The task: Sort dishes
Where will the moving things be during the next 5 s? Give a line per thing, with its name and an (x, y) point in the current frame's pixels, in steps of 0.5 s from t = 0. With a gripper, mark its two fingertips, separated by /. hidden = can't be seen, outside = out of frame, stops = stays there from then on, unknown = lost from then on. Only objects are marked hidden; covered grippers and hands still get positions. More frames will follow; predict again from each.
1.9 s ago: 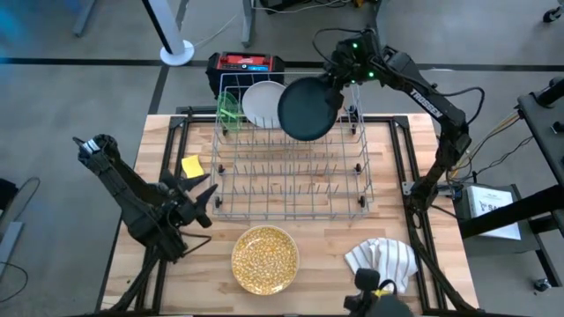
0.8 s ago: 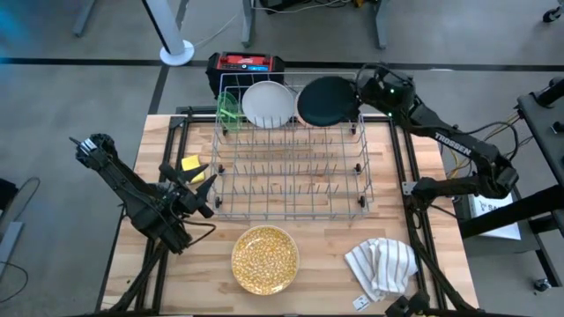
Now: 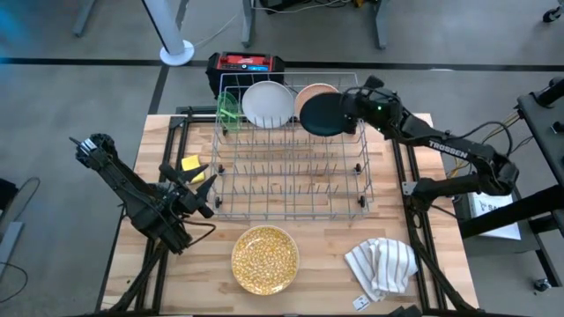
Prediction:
robot's left gripper: (209, 166)/(216, 174) (209, 166)/(216, 174) (209, 166)/(217, 174) (210, 166)/(217, 174) (210, 166)/(217, 175) (210, 166)/(217, 175) (210, 167)/(218, 176) (221, 179)/(229, 188) (244, 206)/(251, 214) (262, 228)/(268, 236) (276, 241)/(282, 249)
robot's right gripper: (342, 94)/(342, 94) (343, 97)/(343, 97) (341, 99)/(341, 99) (334, 105)/(334, 105) (331, 107)/(333, 103) (333, 105)/(337, 97) (336, 113)/(342, 104) (339, 116)/(345, 105) (332, 133)/(336, 121) (329, 150)/(331, 138) (330, 160)/(331, 149)

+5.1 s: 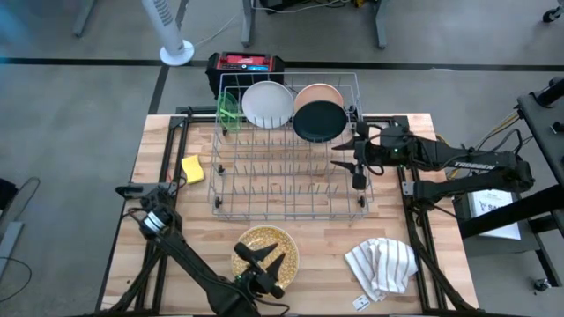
robot's left gripper: (278, 243)/(285, 251) (282, 245)/(288, 253) (266, 255)/(270, 266) (256, 274)/(257, 285) (253, 272)/(254, 280) (236, 253)/(238, 259) stops
robot's right gripper: (330, 161)/(331, 150) (332, 165)/(332, 153) (339, 195)/(337, 184) (340, 229)/(336, 218) (325, 250)/(323, 240) (315, 257)/(314, 249) (319, 257)/(319, 251) (320, 269)/(322, 263) (304, 272)/(307, 267) (294, 270)/(301, 262) (290, 263)/(298, 253)

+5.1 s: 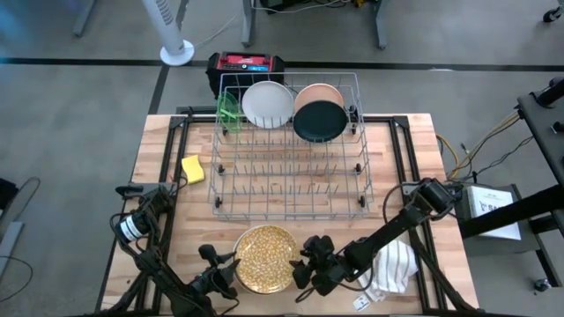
robot's left gripper: (237, 252)/(240, 258) (238, 253)/(241, 259) (240, 253)/(243, 259) (242, 255)/(245, 261) (242, 259)/(245, 266) (236, 260)/(242, 269) (231, 255)/(239, 270) (232, 251)/(242, 267) (240, 252)/(250, 268) (245, 258)/(249, 265) (247, 263)/(247, 263)
robot's right gripper: (289, 262)/(297, 253) (287, 256)/(294, 248) (286, 251)/(292, 244) (287, 245)/(288, 245) (288, 244)/(288, 244) (287, 245)/(287, 245) (287, 248)/(287, 248) (287, 249)/(287, 248) (287, 252)/(287, 252) stops

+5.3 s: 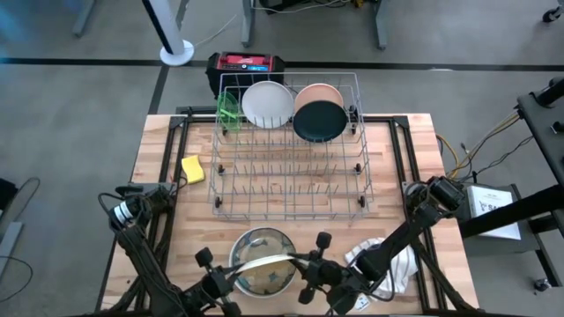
yellow patterned plate: (267, 263) (268, 263) (268, 256) (262, 226) (254, 180) (244, 165) (235, 145) (236, 147) (236, 148) (240, 149) (244, 149)
robot's left gripper: (246, 264)/(247, 265) (245, 260)/(245, 261) (244, 259)/(244, 259) (236, 229)/(236, 229) (226, 174)/(226, 174) (223, 155)/(223, 155) (212, 134)/(212, 134) (214, 139)/(214, 139) (217, 139)/(217, 139) (222, 138)/(222, 138) (228, 142)/(228, 142)
robot's right gripper: (286, 254)/(286, 252) (287, 255)/(291, 246) (300, 252)/(305, 240) (315, 246)/(320, 234) (316, 244)/(322, 232) stops

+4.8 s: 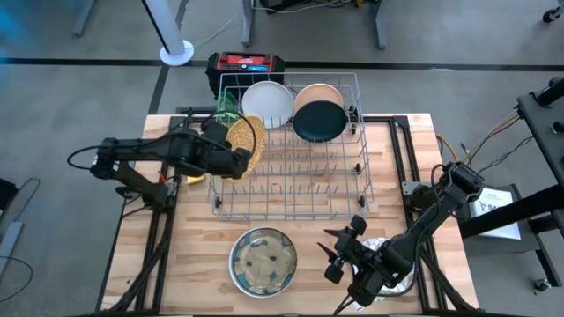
yellow patterned plate: (242, 149) (247, 150) (252, 151) (252, 152) (253, 152) (254, 152) (254, 152) (261, 155) stops
robot's left gripper: (226, 141)/(226, 141) (232, 144)/(232, 144) (236, 148)/(236, 148) (236, 150)/(237, 150) (237, 150)/(238, 150) (238, 150)/(239, 151) (239, 150)/(241, 151) (244, 154)/(247, 155) (244, 157)/(247, 158) (246, 160)/(248, 161) (249, 160)/(252, 161)

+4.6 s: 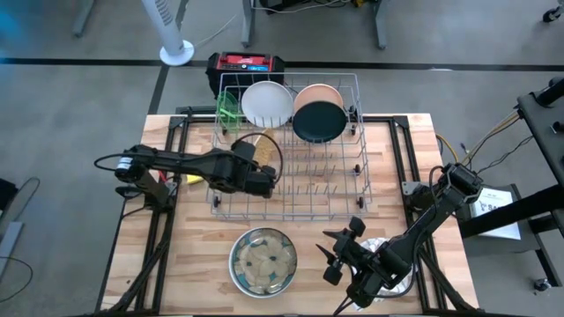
robot's left gripper: (246, 160)/(249, 160) (249, 160)/(252, 161) (252, 162)/(255, 163) (252, 162)/(255, 163) (255, 158)/(257, 159) (255, 156)/(258, 157) (252, 158)/(255, 160) (251, 155)/(253, 157) (250, 153)/(252, 155) (250, 150)/(252, 152) (244, 144)/(246, 147)
robot's right gripper: (317, 244)/(323, 233) (317, 244)/(323, 233) (317, 244)/(323, 233) (317, 244)/(323, 233) (317, 244)/(323, 233) (317, 244)/(323, 233) (312, 240)/(318, 228) (315, 194)/(319, 185) (313, 138)/(313, 137) (308, 131)/(308, 131) (298, 132)/(298, 132)

